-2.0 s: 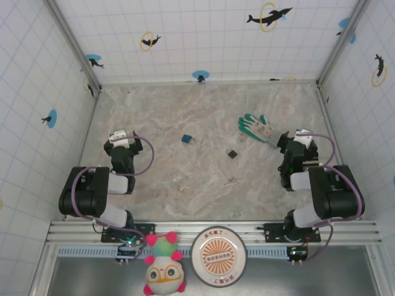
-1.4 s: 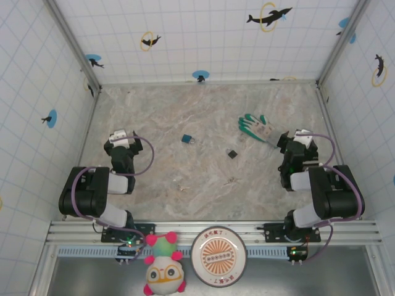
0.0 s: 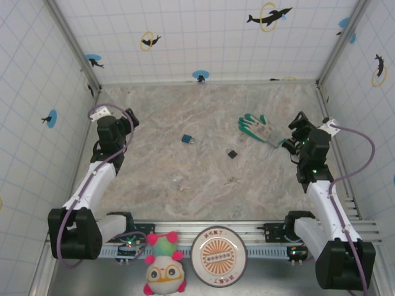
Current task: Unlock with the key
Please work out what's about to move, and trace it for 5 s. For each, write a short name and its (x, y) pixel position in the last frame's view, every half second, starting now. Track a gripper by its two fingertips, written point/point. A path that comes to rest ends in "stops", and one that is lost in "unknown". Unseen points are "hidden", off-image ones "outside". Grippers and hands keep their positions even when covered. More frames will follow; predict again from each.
silver keys on a ring: (181, 185) (181, 185) (181, 185) (181, 185) (181, 185) (181, 185) (181, 185) hidden hidden (208, 142) (209, 141)
robot's left gripper: (112, 122)/(130, 110) (145, 143)/(154, 136) (163, 160)/(170, 155) (164, 173)/(169, 169) (175, 186)/(182, 183) (178, 185)/(181, 184) (181, 182)/(182, 182) (187, 165)/(187, 165) (199, 153)/(199, 153) (205, 145)/(205, 145) (207, 144)/(207, 144)
robot's right gripper: (300, 113)/(316, 127) (272, 135)/(281, 141) (233, 155)/(242, 157) (212, 165)/(221, 164) (212, 163)/(222, 162) (214, 163)/(224, 162) (214, 162)/(224, 162) (219, 157)/(229, 156) (221, 152)/(229, 150) (215, 144)/(221, 143) (218, 135)/(221, 134)

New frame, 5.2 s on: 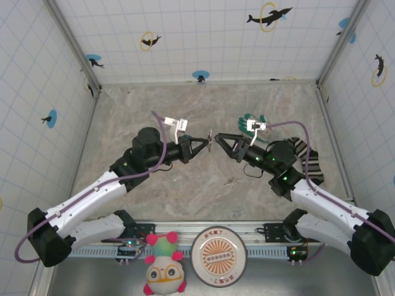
silver keys on a ring: (210, 141) (211, 140) (211, 139) (216, 135) (216, 133) (212, 134) (208, 135) (204, 137) (201, 135) (200, 133) (204, 135)
robot's left gripper: (207, 142)/(207, 142) (209, 143)/(209, 143) (209, 142)/(209, 142) (202, 139)/(206, 140) (189, 132)/(197, 131) (197, 131)/(206, 128) (205, 133)/(210, 131) (207, 132)/(208, 132) (199, 127)/(199, 127) (199, 128)/(200, 128) (204, 128)/(204, 128)
robot's right gripper: (217, 136)/(219, 135) (212, 139)/(213, 138) (211, 138)/(211, 138) (216, 135)/(216, 135) (217, 134)/(217, 134) (212, 139)/(212, 139) (209, 140)/(210, 140) (208, 141)/(209, 141) (217, 137)/(226, 134) (223, 131)/(229, 131) (213, 130)/(214, 130)

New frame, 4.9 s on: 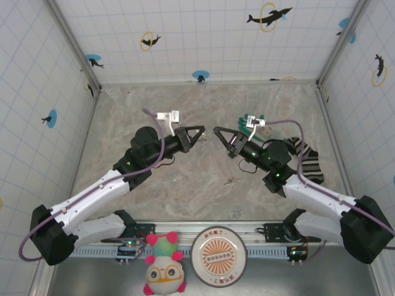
robot's right gripper: (216, 128)/(217, 128) (209, 133)/(209, 133) (206, 133)/(206, 133) (206, 134)/(206, 134) (211, 132)/(211, 132) (210, 134)/(210, 134) (214, 132)/(215, 131) (211, 134)/(212, 133) stops

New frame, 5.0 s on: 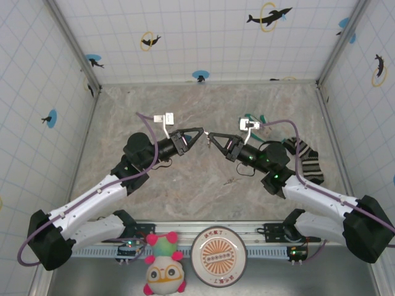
silver keys on a ring: (208, 139) (217, 134) (232, 146) (236, 149) (239, 153) (241, 156) (242, 158) (243, 159) stops
robot's left gripper: (203, 130)/(203, 130) (193, 131)/(201, 128) (179, 139)/(193, 131) (185, 124)/(201, 120) (189, 125)/(205, 124) (188, 131)/(204, 132) (186, 136)/(201, 136) (184, 141)/(197, 142) (187, 142)/(194, 143) stops
robot's right gripper: (210, 135)/(210, 135) (220, 133)/(220, 133) (234, 142)/(234, 142) (239, 149)/(239, 149) (243, 151)/(243, 151) (245, 152)/(245, 152) (245, 153)/(245, 154) (245, 155)/(245, 156) stops

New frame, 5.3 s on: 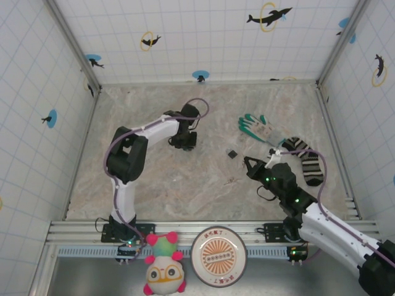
silver keys on a ring: (243, 162) (233, 160) (223, 158) (214, 156) (208, 156) (207, 156) (205, 156) stops
blue padlock: (188, 147) (192, 146) (196, 144) (201, 142) stops
robot's left gripper: (185, 147)/(192, 147) (185, 141)/(192, 139) (192, 143)/(198, 138) (197, 145)/(203, 139) (198, 146)/(204, 140) stops
robot's right gripper: (245, 158)/(246, 158) (233, 161)/(233, 161) (222, 157)/(222, 157) (216, 156)/(216, 156) (211, 156)/(211, 156) (210, 156)/(210, 156) (207, 156)/(207, 156) stops

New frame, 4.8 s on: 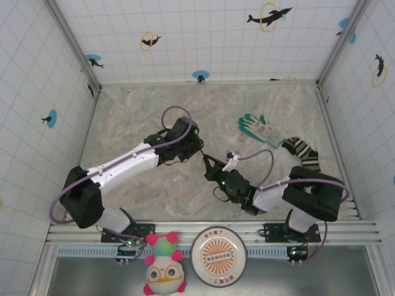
silver keys on a ring: (203, 154) (203, 154) (203, 154) (203, 154) (204, 153) (204, 152) (204, 151) (204, 149) (205, 149) (207, 146) (209, 144)
blue padlock: (200, 145) (200, 145) (201, 144) (201, 144) (201, 144) (201, 144) (201, 143) (203, 142) (204, 142) (206, 140) (207, 138)
robot's left gripper: (196, 147)/(202, 142) (196, 147)/(202, 142) (197, 146)/(203, 141) (197, 146)/(203, 141) (197, 147)/(203, 142) (197, 146)/(203, 141) (198, 145)/(204, 140) (199, 145)/(205, 140) (199, 146)/(205, 141) (203, 143)/(209, 139) (205, 141)/(211, 136)
robot's right gripper: (206, 156)/(206, 156) (207, 155)/(207, 155) (206, 156)/(206, 156) (206, 155)/(206, 155) (208, 154)/(208, 154) (207, 154)/(208, 154) (207, 152)/(208, 152) (207, 150)/(208, 150) (207, 149)/(207, 150) (209, 145)/(210, 145) (211, 143)/(211, 143)

